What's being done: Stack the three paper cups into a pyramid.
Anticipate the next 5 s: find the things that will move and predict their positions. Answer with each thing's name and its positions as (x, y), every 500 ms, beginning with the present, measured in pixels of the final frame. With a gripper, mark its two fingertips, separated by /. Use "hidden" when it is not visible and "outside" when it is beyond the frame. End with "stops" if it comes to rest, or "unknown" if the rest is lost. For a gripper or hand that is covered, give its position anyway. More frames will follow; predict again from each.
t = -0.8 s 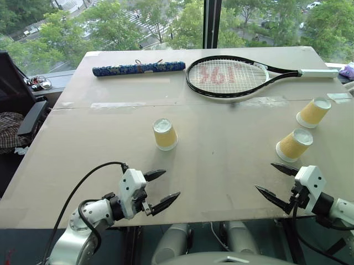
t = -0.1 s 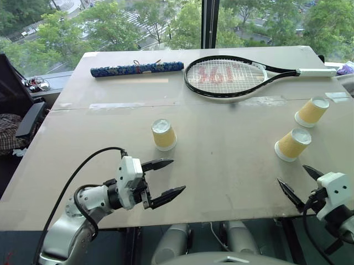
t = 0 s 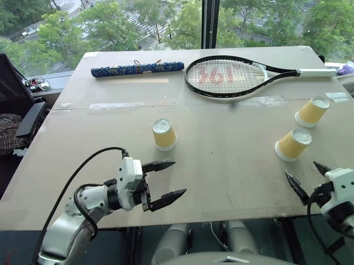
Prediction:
yellow paper cup: (293, 145) (297, 142) (248, 136) (211, 132) (208, 131) stops
yellow paper cup: (313, 113) (313, 113) (311, 111) (312, 111) (314, 112) (311, 110) (311, 110) (309, 105) (233, 115) (232, 130) (231, 132)
left gripper: (176, 162)/(186, 189) (177, 165)/(187, 193) (169, 165)/(181, 192) (161, 168)/(175, 193) (161, 164)/(176, 189) (170, 156)/(184, 183) (175, 149)/(189, 177) (179, 144)/(194, 172) (154, 149)/(169, 173) (155, 147)/(172, 171) (155, 151)/(171, 175)
right gripper: (313, 161)/(285, 172) (310, 136)/(289, 140) (256, 129)/(243, 137) (216, 123)/(206, 133) (240, 103)/(225, 123) (309, 98)/(291, 106) (322, 99)/(307, 103) (317, 98)/(304, 100) (240, 106)/(227, 117) (238, 120)/(226, 131) (237, 121)/(224, 134)

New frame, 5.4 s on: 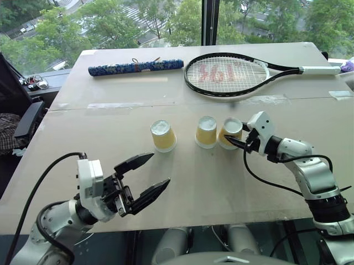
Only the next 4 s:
yellow paper cup: (164, 136) (164, 136) (165, 135) (175, 121) (201, 106) (227, 109) stops
left gripper: (154, 153)/(170, 179) (138, 145)/(157, 162) (145, 134)/(163, 146) (166, 117)/(179, 126) (196, 105)/(204, 112) (223, 107)/(230, 114) (224, 109)/(231, 116) (223, 107)/(230, 117) (222, 105)/(230, 120)
right gripper: (236, 123)/(223, 135) (247, 120)/(234, 141) (250, 130)/(240, 160) (255, 138)/(245, 172) (274, 142)/(260, 172) (301, 135)/(282, 160) (313, 119)/(298, 143) (313, 120)/(304, 148) (311, 126)/(302, 153)

